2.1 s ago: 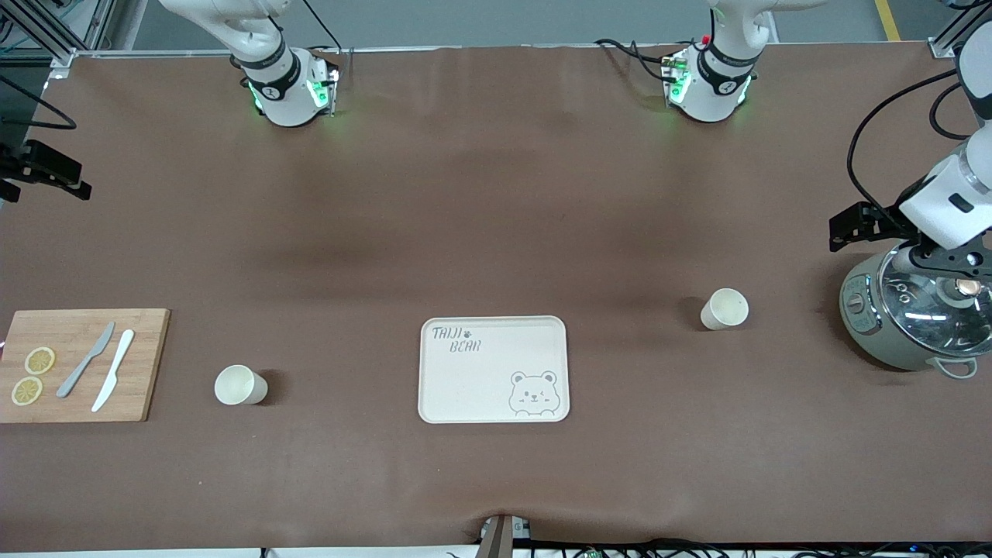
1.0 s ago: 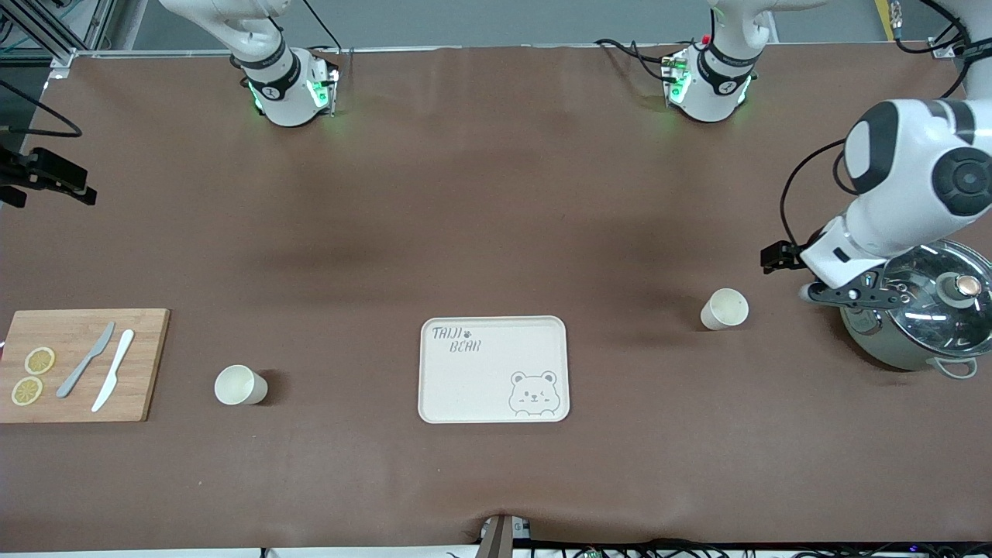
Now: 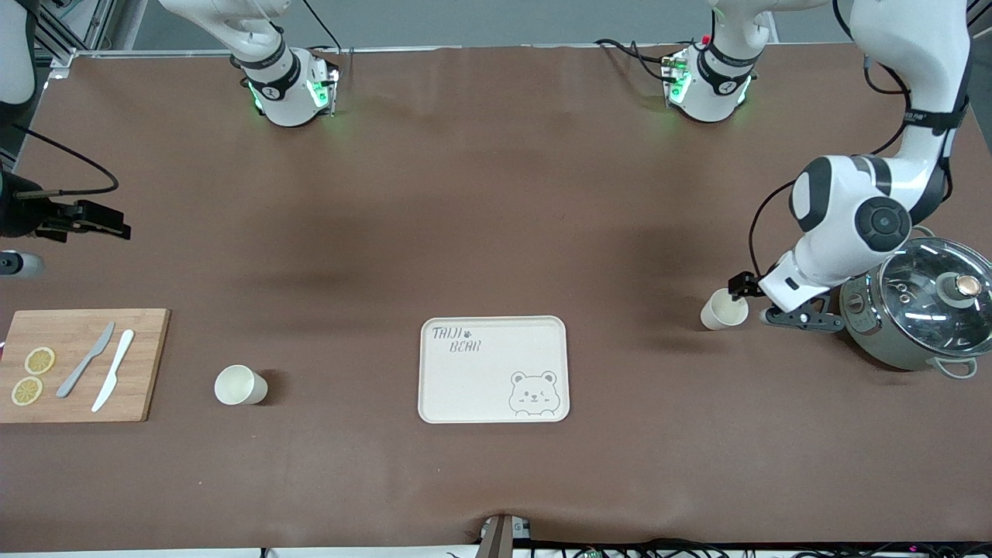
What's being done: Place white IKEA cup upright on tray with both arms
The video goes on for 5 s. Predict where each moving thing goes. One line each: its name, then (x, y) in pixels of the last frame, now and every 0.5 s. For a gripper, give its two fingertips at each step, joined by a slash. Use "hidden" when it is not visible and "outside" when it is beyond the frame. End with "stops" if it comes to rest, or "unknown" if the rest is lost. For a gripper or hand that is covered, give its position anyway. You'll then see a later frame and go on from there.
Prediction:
white cup: (724, 308) (724, 308) (724, 308) (724, 309) (724, 314) (698, 334) (650, 358) (590, 365) (560, 354) (538, 346) (532, 346)
robot's left gripper: (734, 298)/(779, 303) (725, 309)/(767, 314) (720, 316)/(762, 321) (720, 318)/(755, 322) (732, 321)/(737, 321) (723, 339)/(725, 339) (661, 361)/(664, 360) (598, 365)/(600, 365) (568, 355)/(571, 354) (548, 346)/(551, 345) (541, 347)/(547, 345)
robot's right gripper: (69, 237)/(127, 234) (69, 279)/(128, 276) (99, 333)/(154, 331) (128, 356)/(177, 354) (165, 377)/(209, 377) (172, 379)/(215, 378) (193, 381)/(235, 379) (195, 382)/(236, 381) (200, 384)/(241, 383) (201, 384)/(242, 382) (214, 384)/(239, 383)

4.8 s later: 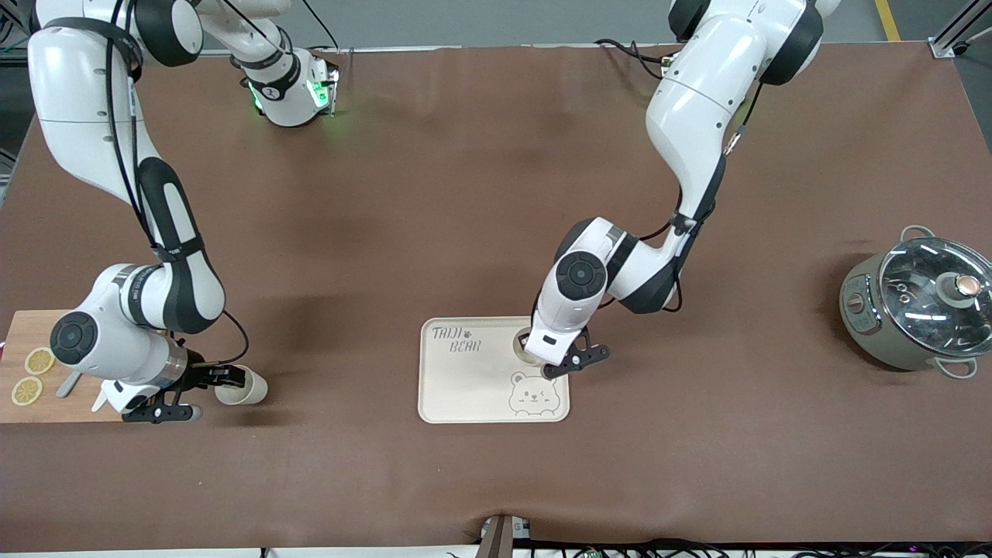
white cup: (240, 384) (239, 384) (237, 383) (242, 379) (285, 377) (353, 369) (401, 370) (432, 371) (444, 365) stops
robot's left gripper: (542, 346)/(544, 345) (536, 354)/(558, 345) (548, 353)/(588, 334) (669, 351)/(721, 342) (808, 375)/(862, 370) (839, 356)/(894, 353) (811, 278)/(872, 283) (813, 257)/(876, 262) (819, 253)/(884, 258) (823, 248)/(889, 253) (838, 249)/(904, 254)
robot's right gripper: (207, 384)/(242, 383) (222, 384)/(232, 384) (227, 385)/(228, 385) (231, 381)/(233, 381) (268, 376)/(269, 377) (343, 365)/(344, 365) (398, 362)/(400, 363) (423, 366)/(425, 367) (434, 360)/(435, 360) (438, 359)/(440, 360) (435, 357)/(444, 362)

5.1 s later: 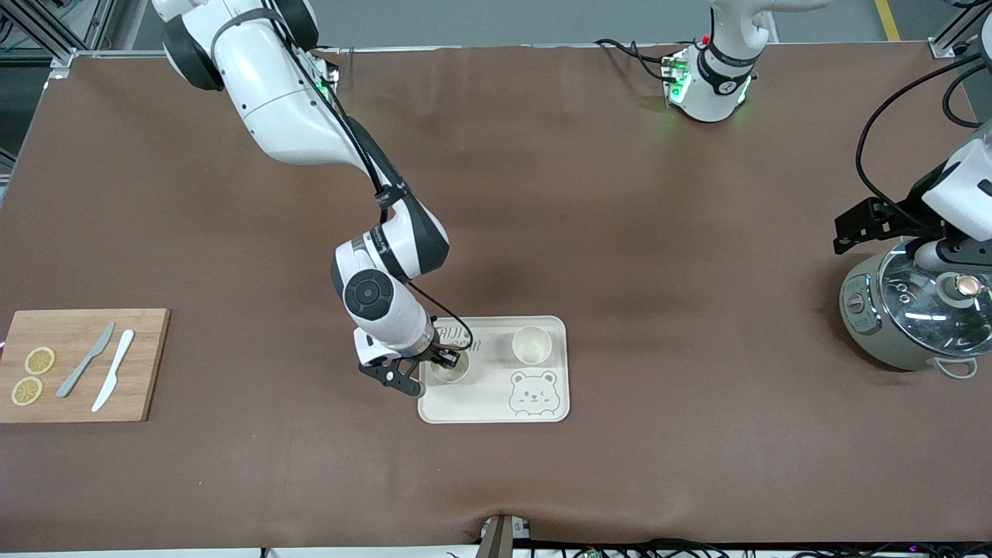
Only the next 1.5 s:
robot's right gripper: (433, 357)/(447, 363) (409, 340)/(449, 357) (310, 265)/(362, 279) (78, 196)/(140, 198)

